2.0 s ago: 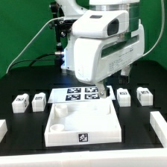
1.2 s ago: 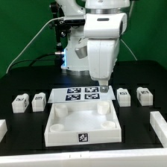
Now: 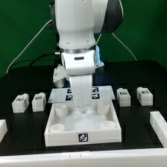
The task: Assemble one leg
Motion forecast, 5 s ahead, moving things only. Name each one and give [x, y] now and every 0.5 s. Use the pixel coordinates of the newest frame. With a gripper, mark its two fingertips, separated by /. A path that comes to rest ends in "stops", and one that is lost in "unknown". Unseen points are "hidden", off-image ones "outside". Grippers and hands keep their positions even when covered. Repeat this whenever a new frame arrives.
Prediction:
white square tabletop: [83, 124] [83, 124] [84, 125] [89, 127] [113, 132] [123, 135] stops
gripper: [83, 112]/[81, 100] [82, 110]/[82, 105] [82, 108]/[82, 107] [83, 108]/[83, 107] [107, 114]/[107, 113] [117, 115]/[116, 114] [117, 120]/[114, 112] [117, 124]/[113, 109] [117, 123]/[113, 109] [125, 102]/[131, 90] [148, 90]/outside

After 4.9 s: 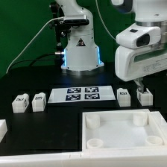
white table leg with tags: [145, 97] [145, 97] [145, 97] [145, 97] [145, 97] [145, 97] [146, 96] [146, 92] [144, 82] [142, 73] [136, 59]
gripper: [145, 91]/[166, 84] [145, 89]/outside [140, 90]/[163, 87] [140, 89]/[163, 87] [138, 91]/[160, 88] [137, 96]/[158, 93] [140, 96]/[155, 93] [143, 95]/[152, 94] [141, 89]/[151, 88] [132, 65]/[143, 62] [129, 60]/[142, 57]

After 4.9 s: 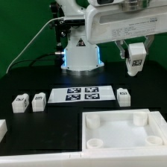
white table leg with tags: [136, 59] [137, 60] [138, 60] [144, 64] [153, 74] [157, 85] [161, 97] [158, 108] [153, 115] [153, 119] [155, 122]
gripper: [128, 58]/[141, 56] [129, 59]/[142, 57] [129, 59]/[142, 57] [134, 64]/[148, 62] [156, 62]/outside [154, 68]/outside [151, 93]/[166, 90] [151, 104]/[166, 101] [140, 113]/[155, 110] [143, 115]/[158, 112] [145, 120]/[159, 117]

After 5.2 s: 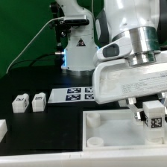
gripper: [145, 120]/[159, 118] [145, 120]/[159, 118] [135, 121]/outside [135, 121]/outside [137, 104]/outside [135, 104]/outside [135, 104]/outside [131, 110]/[162, 105] [131, 110]/[162, 105] [130, 109]/[161, 104] [135, 98]/outside

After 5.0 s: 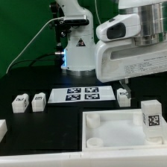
white table leg with tags: [152, 121] [152, 121] [152, 121] [152, 122] [153, 122] [154, 123] [155, 123] [155, 123] [155, 124] [155, 124] [157, 124]
gripper: [135, 98]/outside [137, 105]/outside [135, 116]/outside [143, 114]/[159, 112] [142, 117]/[158, 118] [142, 114]/[147, 120] [141, 111]/[158, 121] [138, 116]/outside [140, 117]/outside [148, 114]/[161, 118] [154, 113]/[157, 120]

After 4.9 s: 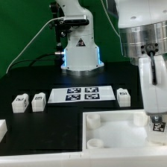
gripper: [155, 113]/[157, 120] [149, 111]/outside [140, 116]/outside [147, 117]/[166, 118] [151, 116]/[158, 122] [155, 116]/[159, 123] [141, 117]/outside [140, 120]/outside [149, 119]/[164, 122] [154, 119]/[156, 126] [153, 118]/[163, 124]

